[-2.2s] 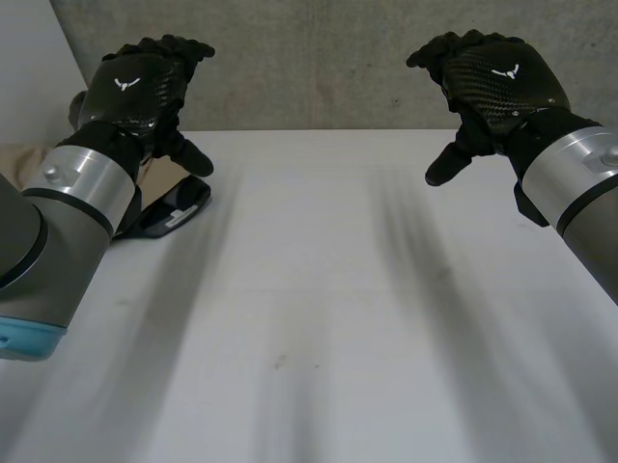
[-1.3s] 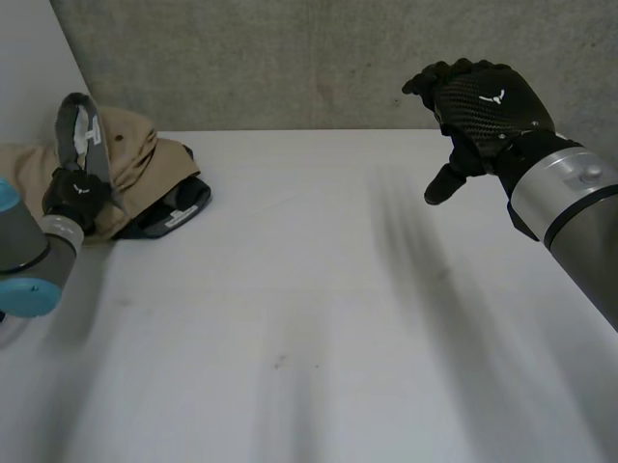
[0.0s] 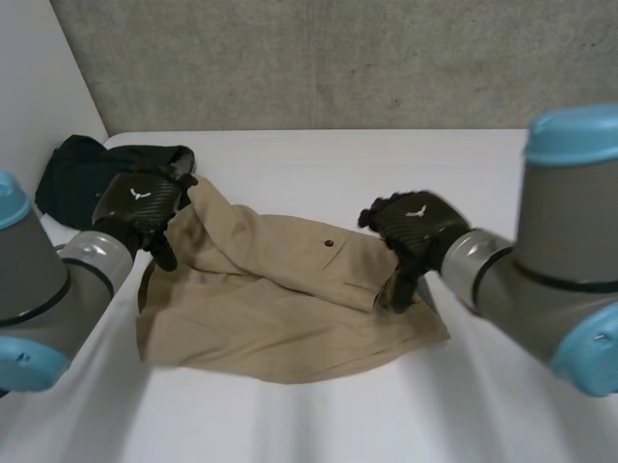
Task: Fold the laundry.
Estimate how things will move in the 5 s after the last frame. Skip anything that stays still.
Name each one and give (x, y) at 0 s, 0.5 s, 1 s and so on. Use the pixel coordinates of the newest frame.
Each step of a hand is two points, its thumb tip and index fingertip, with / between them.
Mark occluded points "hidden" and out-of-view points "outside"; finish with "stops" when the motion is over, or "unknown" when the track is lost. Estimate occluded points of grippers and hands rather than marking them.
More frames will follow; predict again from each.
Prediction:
tan shorts: (282, 292) (282, 293) (287, 255) (300, 178) (313, 189) (323, 202) (323, 222) (323, 242) (328, 262) (334, 283) (340, 303)
left robot hand: (169, 265)/(194, 180) (195, 234)/(222, 180) (178, 148)/(197, 122) (136, 9)/(152, 5) (178, 56)/(191, 29) (211, 114)/(222, 69) (211, 216)/(225, 172) (210, 317)/(229, 275) (208, 325)/(232, 281) (206, 309)/(235, 262) (204, 293)/(238, 244)
right robot hand: (398, 307)/(362, 222) (364, 319)/(340, 258) (397, 220)/(377, 178) (463, 73)/(449, 28) (457, 93)/(444, 49) (452, 125)/(438, 82) (453, 209)/(434, 165) (454, 293)/(430, 248) (463, 330)/(433, 276) (474, 355)/(439, 290) (486, 380)/(444, 305)

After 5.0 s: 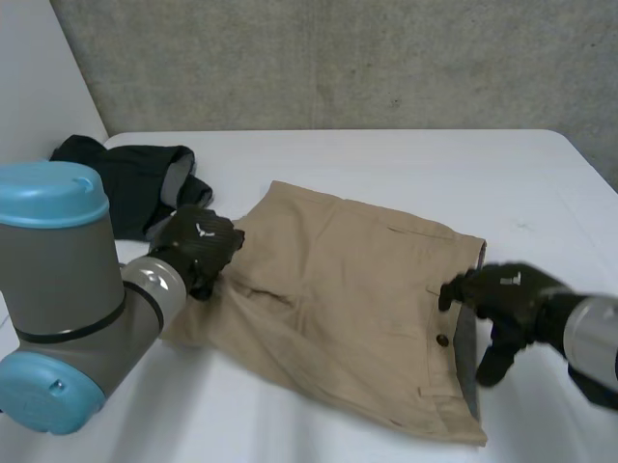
tan shorts: (340, 303) (336, 295) (348, 251) (351, 250) (354, 249) (360, 256) (368, 269) (377, 282) stops
left robot hand: (204, 293)/(238, 244) (209, 266)/(238, 220) (248, 196)/(264, 166) (243, 222)/(266, 168) (239, 249)/(268, 171) (242, 248)/(273, 157) (251, 229)/(279, 133) (261, 209)/(285, 109) (283, 228)/(320, 127) (306, 247)/(355, 145) (324, 262)/(383, 160)
right robot hand: (486, 380)/(444, 305) (442, 444)/(405, 363) (453, 245)/(435, 205) (463, 282)/(445, 225) (473, 318)/(455, 245) (447, 329)/(419, 252) (397, 324)/(351, 250) (348, 318)/(283, 249) (391, 320)/(349, 246) (435, 321)/(415, 244) (463, 321)/(461, 246)

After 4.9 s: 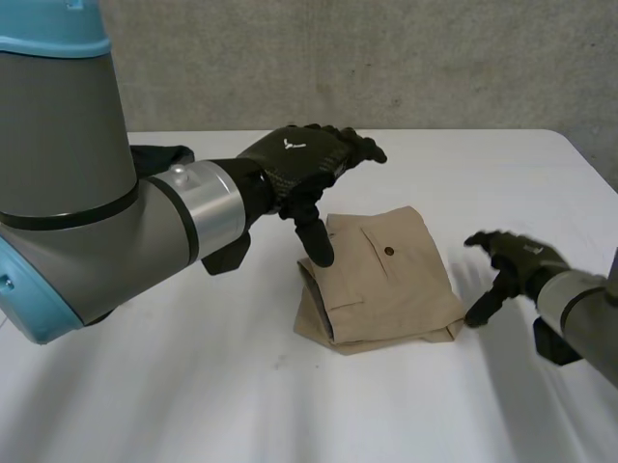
tan shorts: (377, 282) (374, 280) (385, 270) (407, 253) (428, 236) (428, 236) (426, 237) (424, 239) (457, 226) (545, 208) hidden
left robot hand: (324, 261)/(383, 159) (323, 266)/(381, 165) (324, 267)/(381, 167) (326, 266)/(383, 167) (328, 265)/(384, 167) (328, 272)/(384, 174) (328, 275)/(383, 178) (328, 278)/(383, 182) (327, 280)/(380, 186) (328, 280)/(380, 186) (277, 240)/(321, 150)
right robot hand: (470, 322)/(467, 242) (435, 319)/(434, 259) (445, 294)/(441, 240) (486, 254)/(477, 196) (526, 214)/(513, 152) (500, 233)/(468, 178) (485, 239)/(454, 185) (474, 242)/(449, 187) (501, 221)/(493, 179) (584, 199)/(584, 167) (553, 206)/(540, 159)

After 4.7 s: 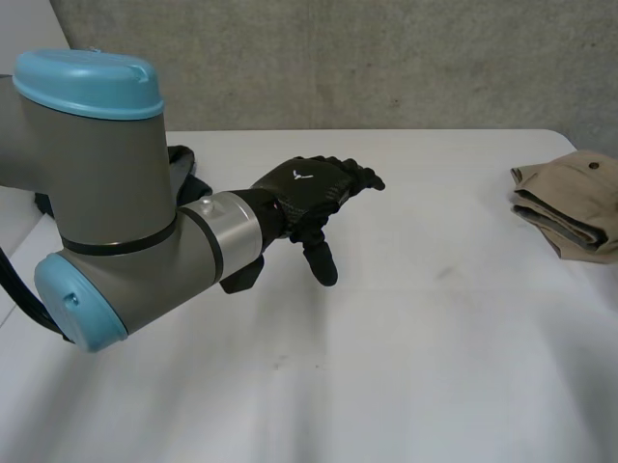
dark navy shorts: (120, 190) (120, 190) (122, 189) (133, 183) (145, 178) (247, 257) (297, 297) (297, 297) (318, 232) (326, 150) (330, 134)
left robot hand: (328, 281)/(381, 186) (242, 212)/(281, 126) (175, 158)/(199, 83) (179, 164)/(195, 112) (183, 170)/(191, 141) (303, 290)/(345, 216) (249, 288)/(293, 196) (209, 254)/(240, 187) (199, 171)/(217, 134) (178, 64)/(193, 52) (165, 67)/(181, 59)
right robot hand: (616, 201)/(616, 169) (509, 209)/(488, 153) (425, 225)/(385, 149) (438, 270)/(395, 189) (452, 315)/(405, 229) (484, 307)/(442, 218) (470, 326)/(431, 241) (409, 288)/(380, 229) (419, 159)/(395, 120) (437, 56)/(418, 41) (450, 69)/(428, 61)

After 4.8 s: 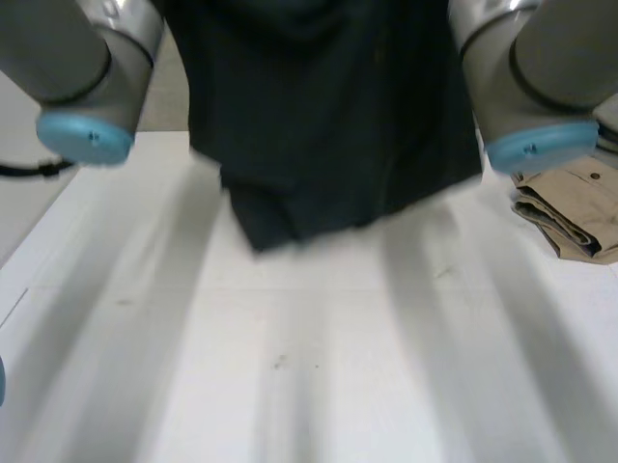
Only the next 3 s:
dark navy shorts: (328, 101) (333, 184) (338, 267) (356, 258) (373, 249) (381, 256) (381, 256)
left robot hand: (164, 0)/(179, 0) (165, 166)/(185, 147) (166, 333)/(192, 293) (226, 266)/(247, 234) (286, 200)/(301, 174) (300, 196)/(320, 145) (277, 210)/(300, 162)
right robot hand: (446, 0)/(430, 0) (455, 174)/(426, 152) (463, 347)/(423, 305) (467, 290)/(440, 255) (470, 233)/(457, 206) (496, 206)/(488, 160) (479, 313)/(462, 241)

